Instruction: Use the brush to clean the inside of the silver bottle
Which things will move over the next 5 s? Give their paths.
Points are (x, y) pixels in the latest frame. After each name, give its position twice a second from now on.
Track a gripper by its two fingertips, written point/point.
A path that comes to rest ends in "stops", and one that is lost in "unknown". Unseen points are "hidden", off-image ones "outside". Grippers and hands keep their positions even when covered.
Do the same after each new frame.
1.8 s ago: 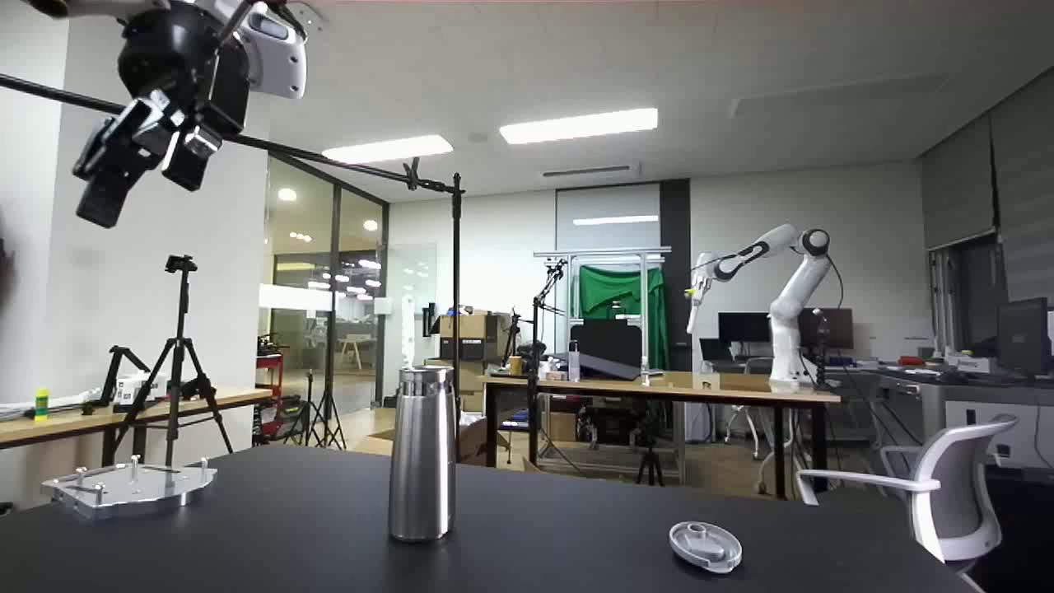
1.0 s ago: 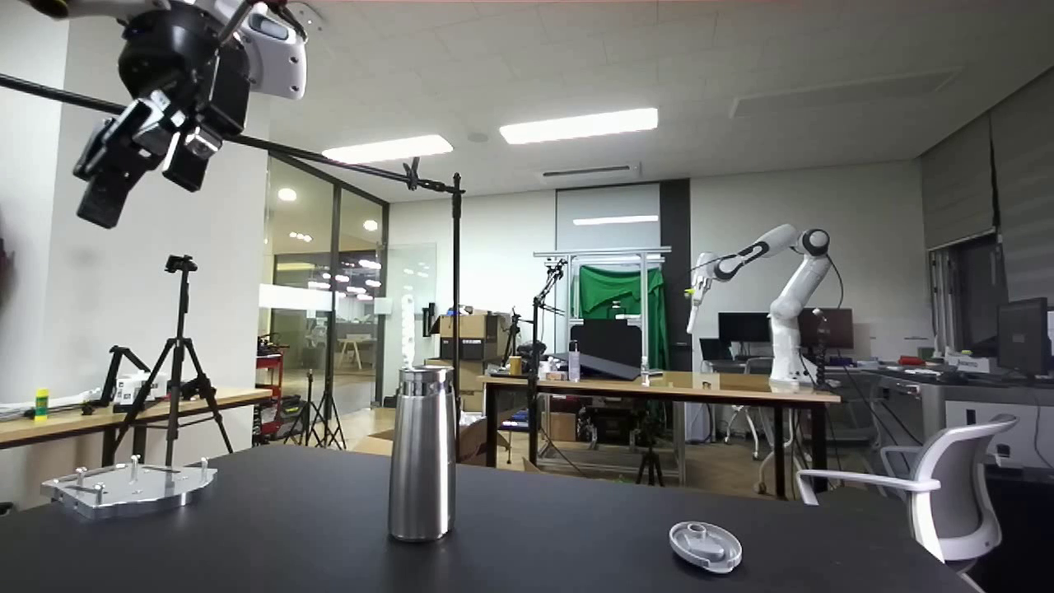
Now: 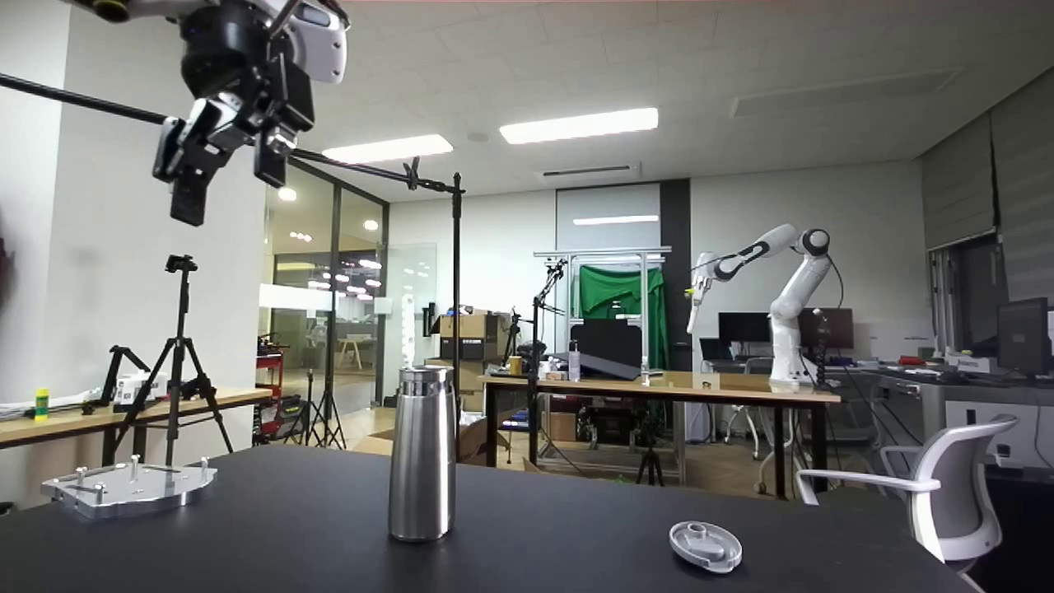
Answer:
gripper: (269, 184)/(191, 219) (405, 188)/(327, 210) (419, 211)/(341, 212) (418, 210)/(340, 210) (418, 210)/(340, 210) (432, 230)/(358, 231) (441, 263)/(381, 267) (449, 277)/(402, 286) (430, 295)/(385, 302) (429, 308)/(385, 314) (425, 323)/(399, 326)

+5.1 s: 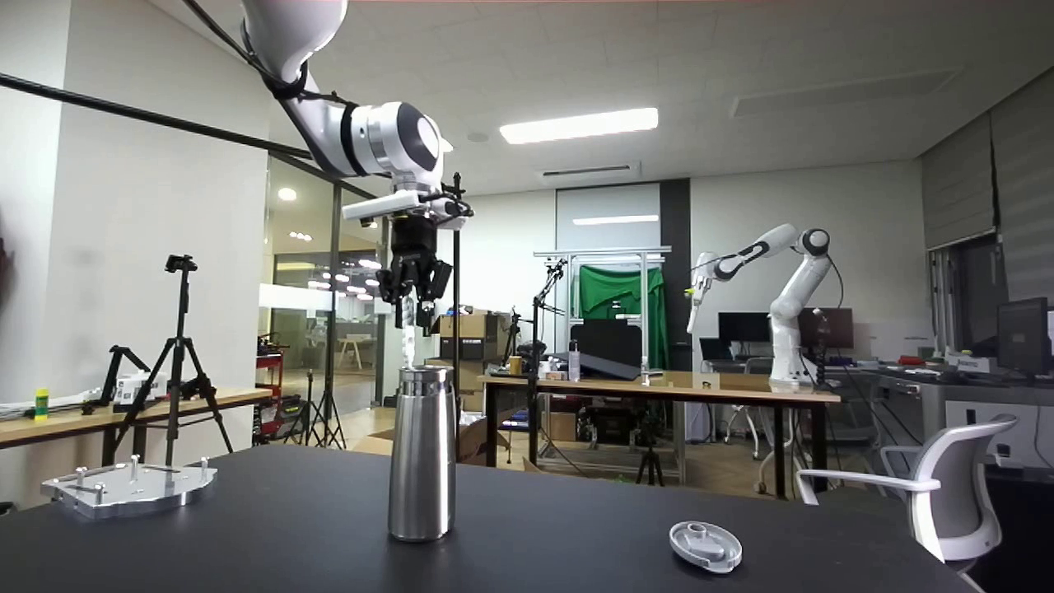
silver bottle: (422, 455) (422, 455) (422, 455) (417, 456) (413, 454) (408, 454) (401, 455) (394, 456) stops
white-handled brush with blue head: (415, 410) (417, 407) (422, 359) (422, 297) (420, 337) (416, 372) (410, 388) (404, 403) (401, 389) (400, 374) (399, 373)
gripper: (422, 327)/(402, 328) (419, 328)/(412, 328) (426, 281)/(418, 281) (429, 206)/(419, 206) (440, 257)/(430, 256) (432, 316)/(422, 315) (426, 329)/(417, 328) (417, 329)/(407, 328) (413, 327)/(403, 326) (413, 253)/(403, 253) (419, 274)/(409, 273)

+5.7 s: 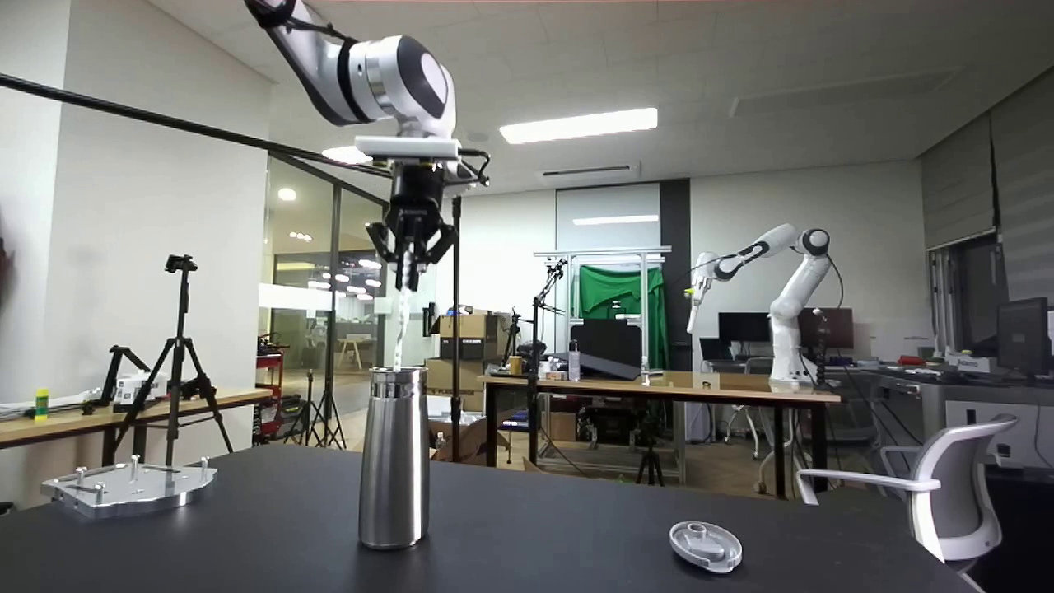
silver bottle: (394, 460) (394, 462) (393, 466) (391, 474) (392, 478) stops
white-handled brush with blue head: (399, 372) (399, 357) (399, 393) (399, 335) (401, 310) (402, 354) (403, 398) (401, 347) (399, 297) (400, 301) (397, 348)
gripper: (412, 293)/(402, 293) (412, 227)/(401, 227) (415, 313)/(404, 312) (417, 257)/(406, 257) (415, 183)/(404, 183) (422, 276)/(412, 275) (420, 320)/(409, 319) (414, 266)/(403, 265) (411, 202)/(400, 202) (413, 202)/(402, 202) (413, 262)/(402, 261)

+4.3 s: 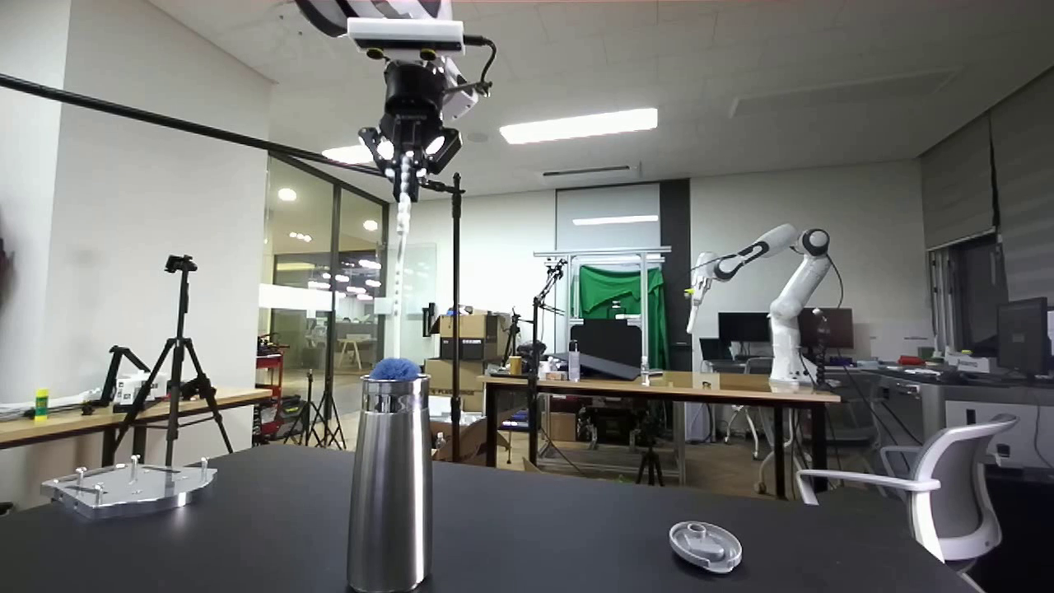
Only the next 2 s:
white-handled brush with blue head: (399, 290) (401, 316) (392, 384) (385, 402) (384, 422)
gripper: (412, 200)/(401, 200) (416, 226)/(405, 225) (402, 296)/(391, 295) (401, 311)/(378, 308) (416, 276)/(357, 270)

